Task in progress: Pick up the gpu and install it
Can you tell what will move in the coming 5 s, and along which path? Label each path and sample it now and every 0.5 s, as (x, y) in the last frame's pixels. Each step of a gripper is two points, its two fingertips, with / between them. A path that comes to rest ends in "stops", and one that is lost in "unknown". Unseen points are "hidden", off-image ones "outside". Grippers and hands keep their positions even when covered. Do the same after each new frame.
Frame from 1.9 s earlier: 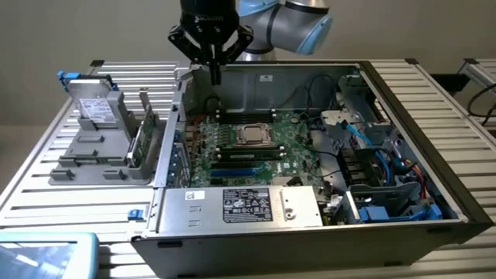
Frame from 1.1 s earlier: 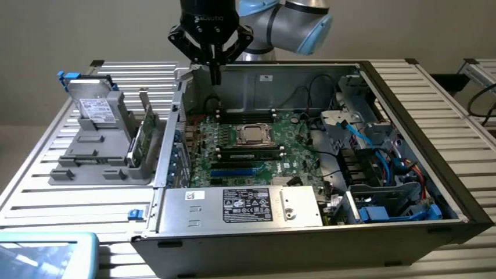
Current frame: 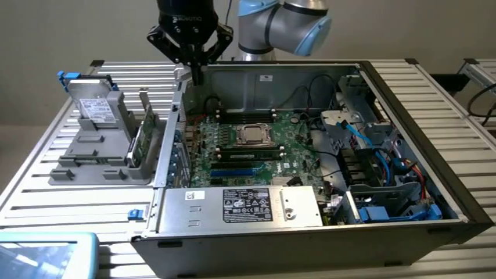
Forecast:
gripper: (199, 80)/(198, 80) (186, 81)/(185, 81) (173, 81)/(172, 81) (160, 82)/(159, 82) (146, 82)/(145, 82) (133, 83)/(132, 83) (124, 83)/(123, 83) (122, 80)/(121, 80) (118, 80)/(117, 80) stops

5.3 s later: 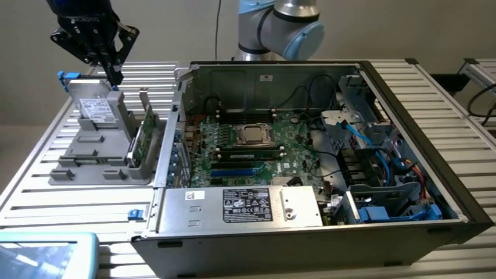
gripper: (117, 80)/(116, 80) (117, 80)/(116, 80) (118, 81)/(115, 81) (122, 82)/(107, 82) (124, 86)/(105, 86) (125, 89)/(107, 89) (124, 92)/(106, 92) (125, 98)/(106, 99) (126, 103)/(108, 103) (130, 107)/(112, 107) (132, 111)/(114, 111)

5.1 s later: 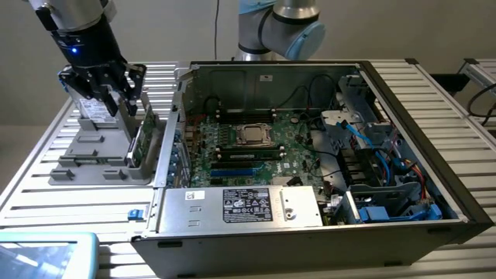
gripper: (132, 111)/(115, 111) (133, 115)/(116, 115) (134, 118)/(117, 118) (136, 122)/(119, 121) (137, 125)/(121, 125) (139, 128)/(123, 128) (140, 131)/(124, 130) (142, 134)/(126, 133) (144, 135)/(128, 134) stops

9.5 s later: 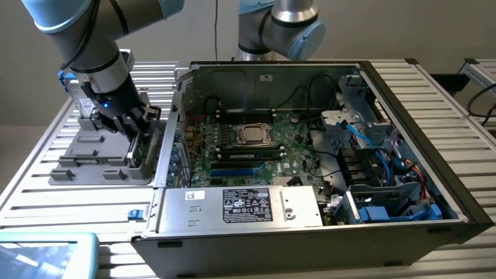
green graphics card: (142, 138) (142, 138) (141, 138) (140, 136) (136, 130) (133, 123) (130, 115) (128, 108) (128, 100) (129, 93) (131, 85)
gripper: (146, 140)/(132, 140) (143, 140)/(135, 140) (143, 140)/(135, 140) (142, 137)/(134, 137) (139, 130)/(130, 129) (136, 122)/(127, 122) (133, 113)/(124, 113) (130, 105)/(121, 104) (130, 96)/(120, 95) (130, 86)/(120, 86) (134, 76)/(123, 76)

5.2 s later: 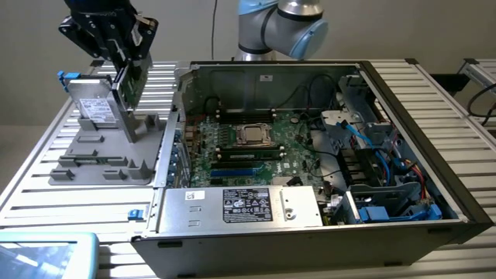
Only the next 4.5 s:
green graphics card: (131, 82) (140, 79) (148, 76) (157, 73) (168, 76) (180, 79) (195, 80) (210, 83) (225, 86) (240, 89)
gripper: (136, 73)/(126, 72) (143, 63)/(132, 63) (148, 63)/(137, 62) (161, 65)/(149, 64) (174, 66)/(162, 66) (187, 68)/(175, 67) (201, 69)/(189, 68) (216, 74)/(204, 73) (230, 79)/(219, 78) (244, 84)/(233, 83)

